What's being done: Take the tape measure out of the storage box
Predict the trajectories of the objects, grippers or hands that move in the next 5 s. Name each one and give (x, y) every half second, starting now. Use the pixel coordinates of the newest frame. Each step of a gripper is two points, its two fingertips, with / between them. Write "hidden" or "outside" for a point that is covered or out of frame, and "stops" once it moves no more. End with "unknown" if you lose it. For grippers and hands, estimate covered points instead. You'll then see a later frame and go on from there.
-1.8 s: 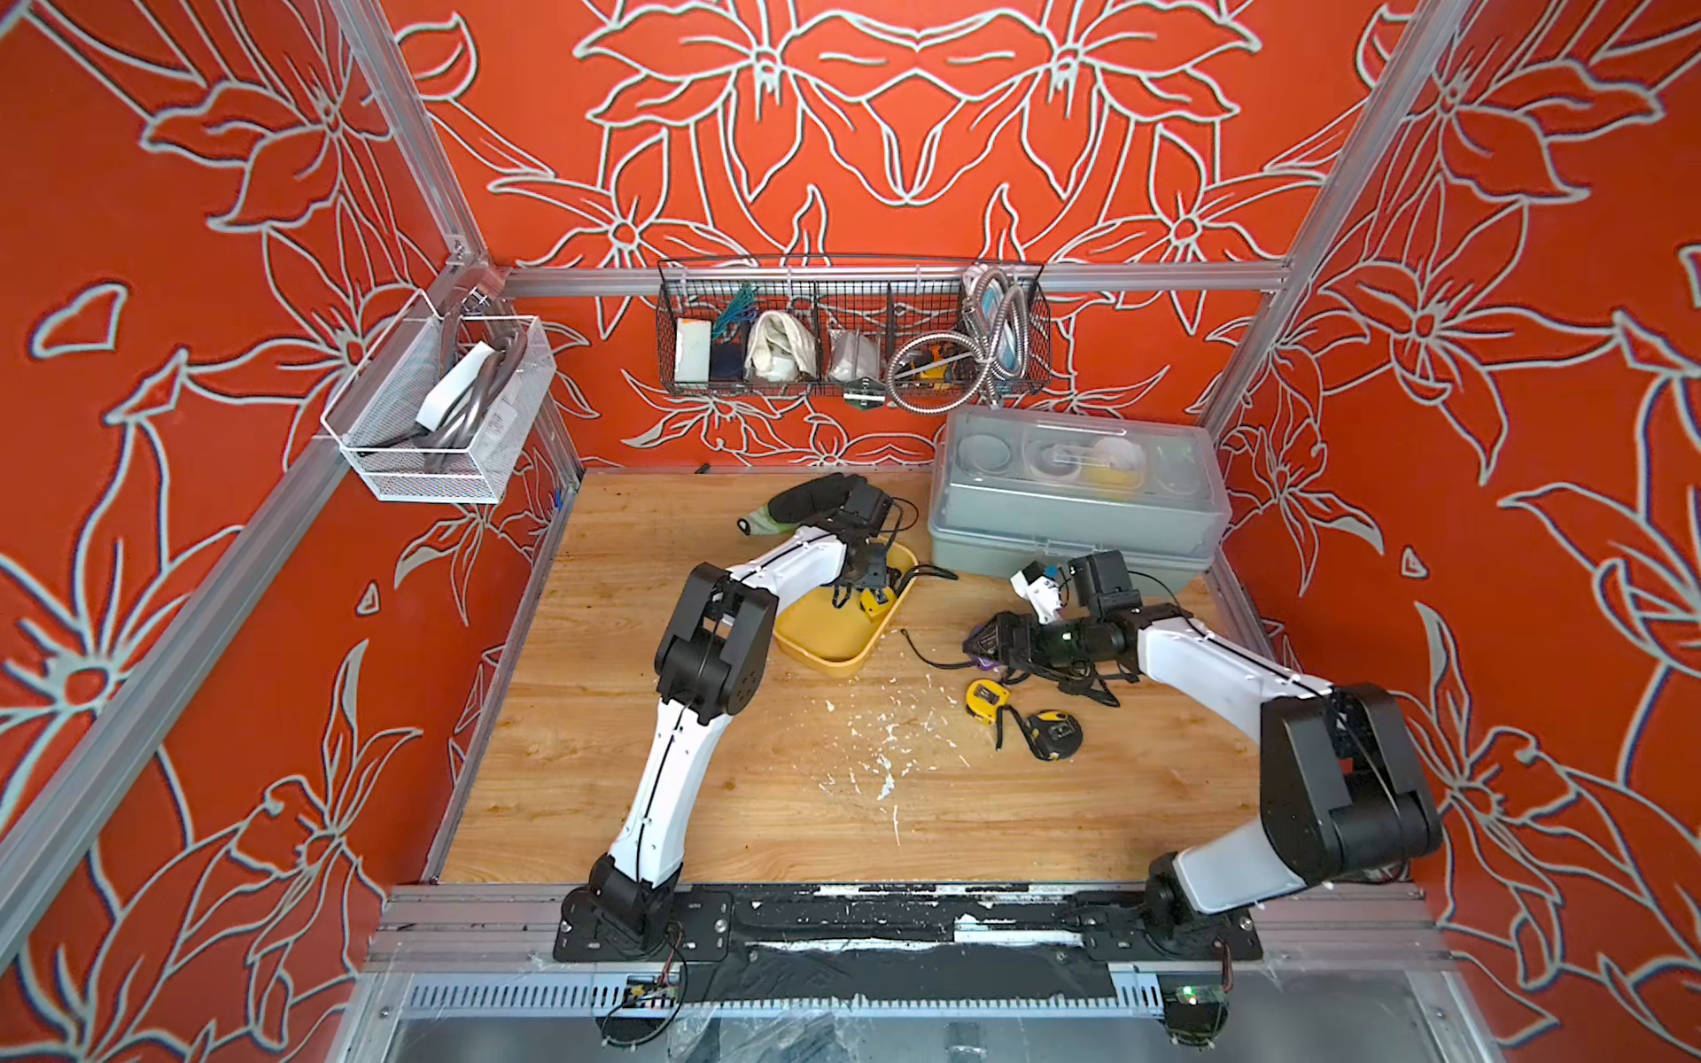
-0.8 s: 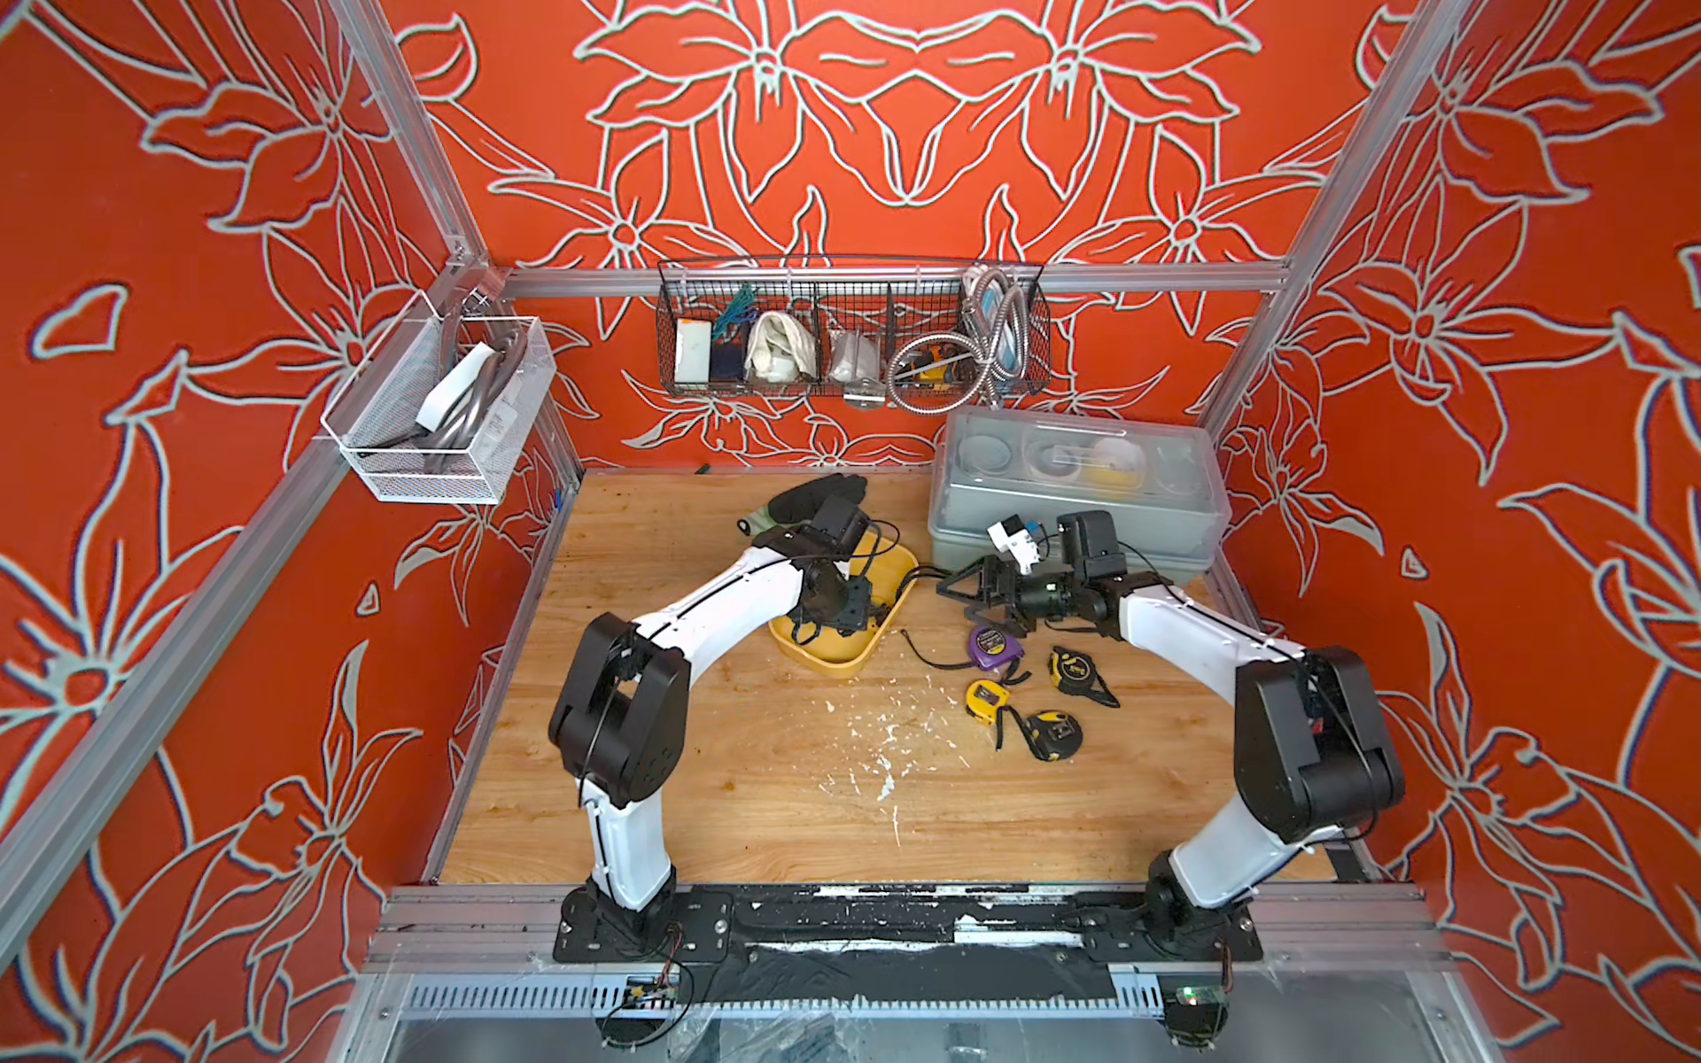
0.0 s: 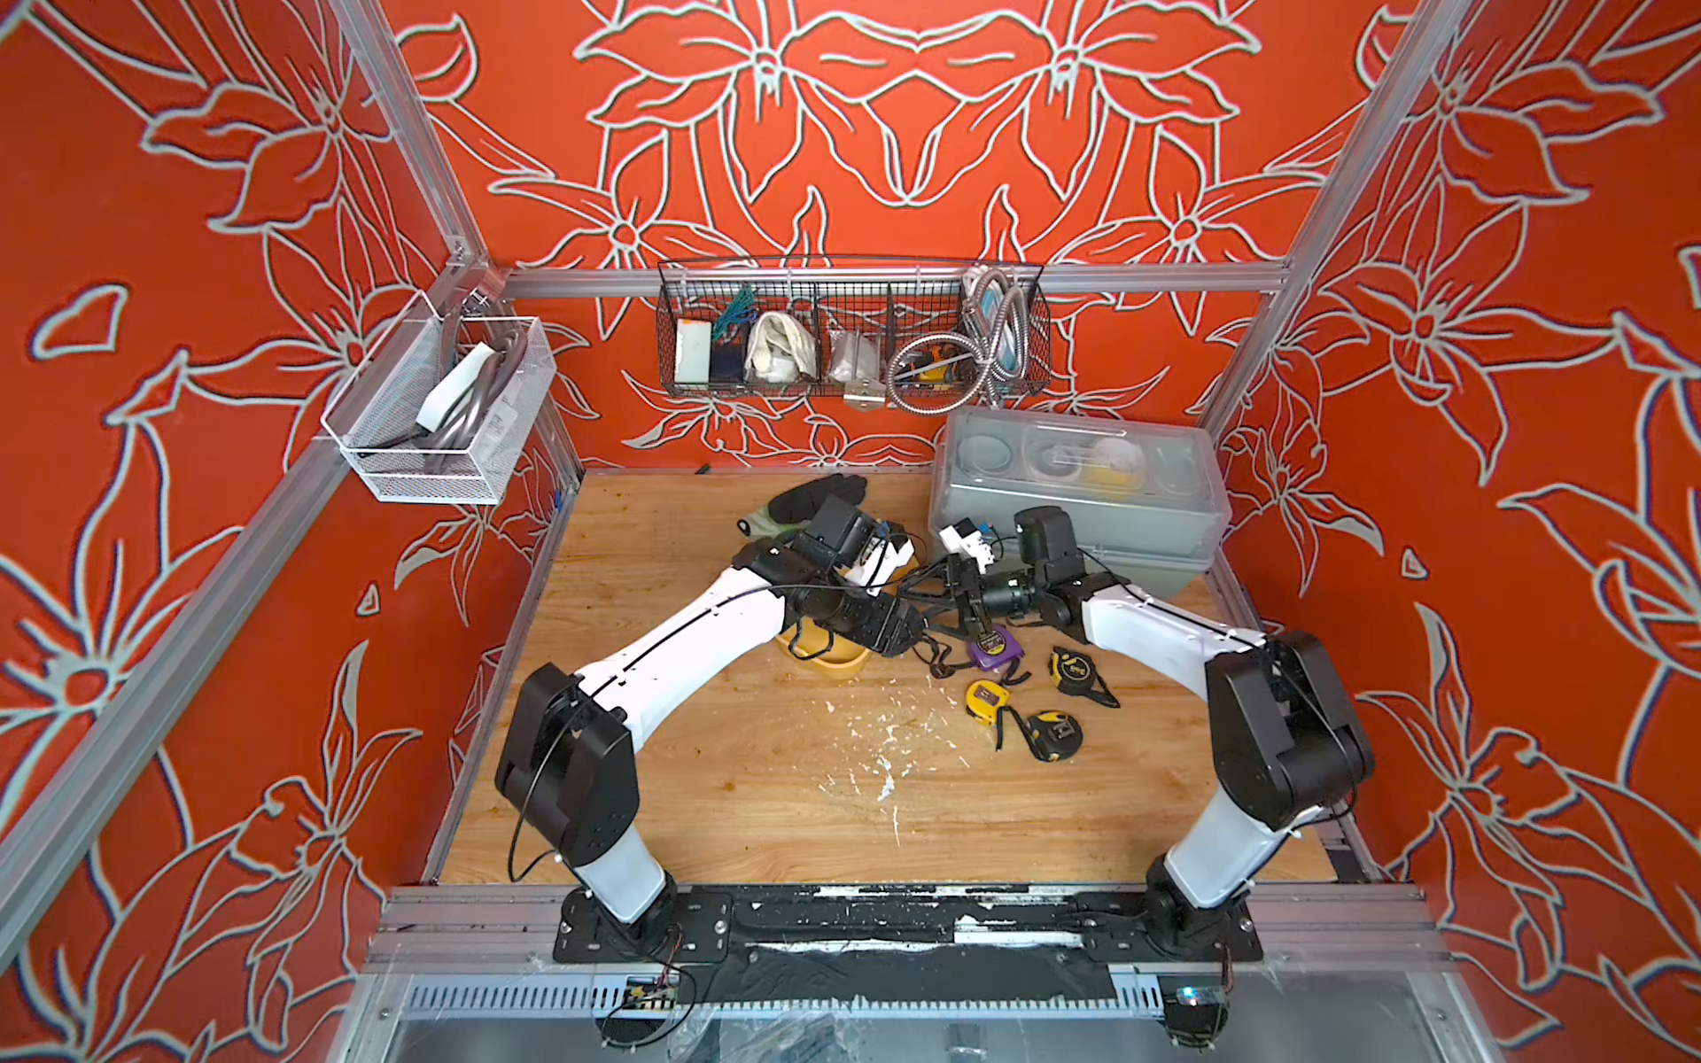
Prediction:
black tape measure: (898, 632) (901, 632) (923, 625) (964, 643) (944, 709) stops
robot's left gripper: (881, 624)/(915, 638) (882, 620)/(916, 636) (867, 594)/(925, 620) (839, 580)/(898, 594) (833, 600)/(892, 614) (819, 588)/(880, 590) (821, 601)/(881, 598) (814, 616)/(873, 613) (777, 624)/(835, 617) (816, 599)/(875, 587) (829, 610)/(881, 586)
robot's right gripper: (899, 593)/(915, 620) (888, 612)/(895, 627) (907, 605)/(912, 617) (970, 644)/(979, 655) (939, 704)/(953, 711) (937, 702)/(951, 708) (926, 690)/(965, 700) (932, 654)/(973, 657) (938, 655)/(980, 657) stops

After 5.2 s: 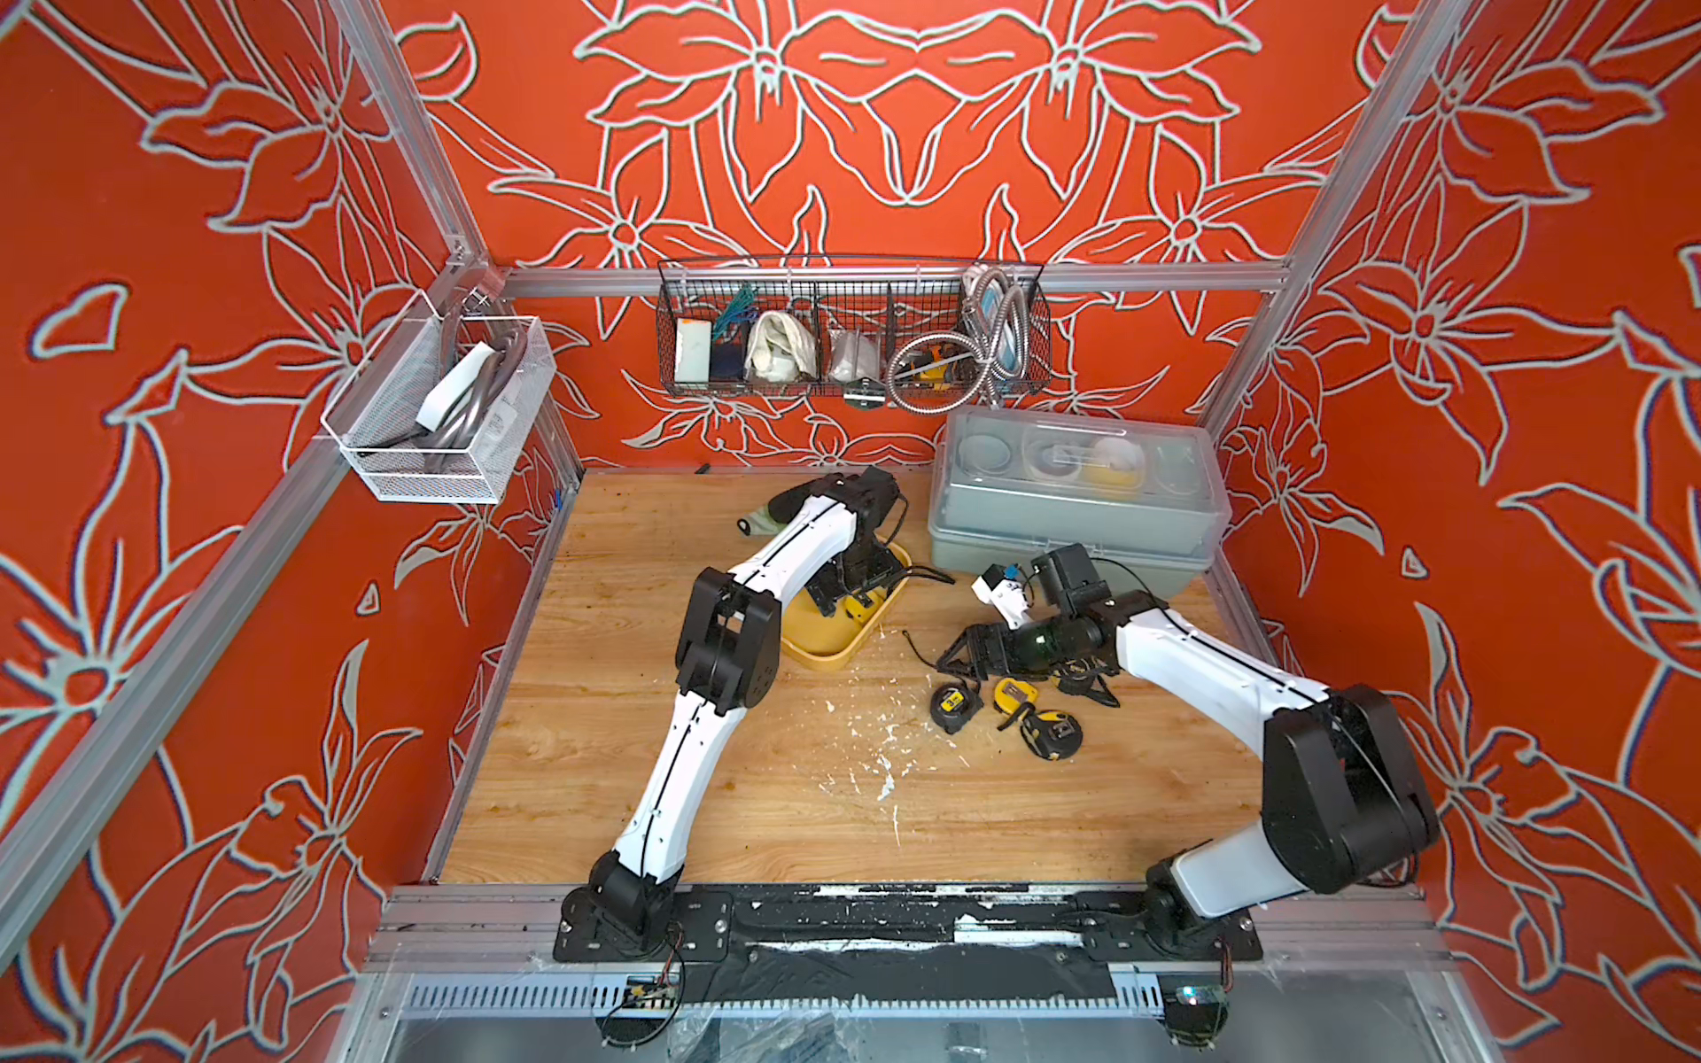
yellow tape measure with black strap: (858, 603) (852, 608) (832, 617) (827, 603) (832, 611) (878, 631) (909, 646) (913, 656) (911, 663) (911, 693) (856, 729)
robot's left gripper: (832, 614)/(882, 586) (829, 625)/(868, 602) (810, 629)/(839, 614) (810, 606)/(843, 596) (820, 604)/(855, 610) (876, 618)/(909, 634) (905, 634)/(934, 649) (912, 648)/(941, 665) (901, 643)/(935, 665) (823, 575)/(887, 591) (768, 596)/(836, 601)
robot's right gripper: (942, 666)/(984, 668) (941, 660)/(981, 662) (939, 658)/(979, 663) (929, 638)/(965, 647) (930, 583)/(952, 608) (926, 592)/(940, 620) (915, 617)/(923, 637) (903, 636)/(909, 649) (902, 638)/(907, 647) (924, 623)/(928, 631) (919, 645)/(930, 652)

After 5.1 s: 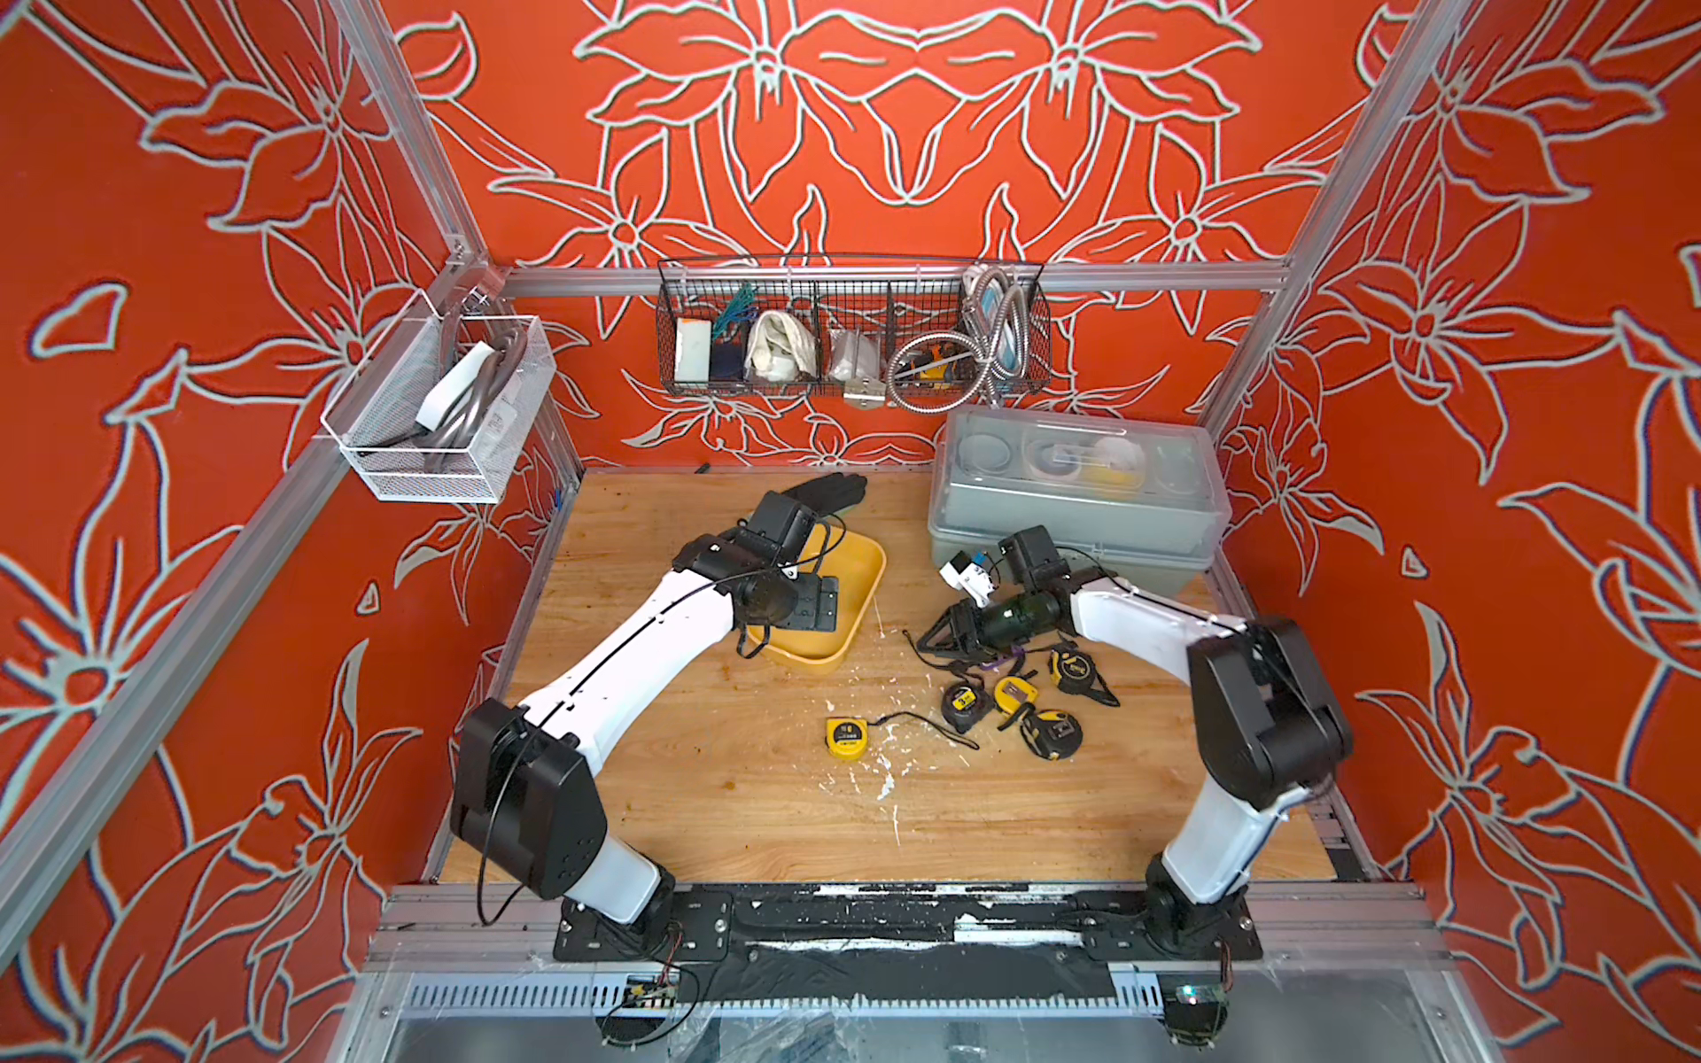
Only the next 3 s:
robot's left gripper: (759, 607)/(828, 610) (726, 636)/(791, 624) (667, 614)/(733, 596) (615, 647)/(681, 632) (648, 646)/(712, 638) (654, 635)/(718, 629) (655, 634)/(718, 628)
robot's right gripper: (919, 648)/(934, 653) (935, 717)/(971, 705) (978, 622)/(1043, 607) (1101, 619)/(1174, 627) (1097, 627)/(1168, 633) (1084, 621)/(1152, 621) (1082, 622)/(1150, 621)

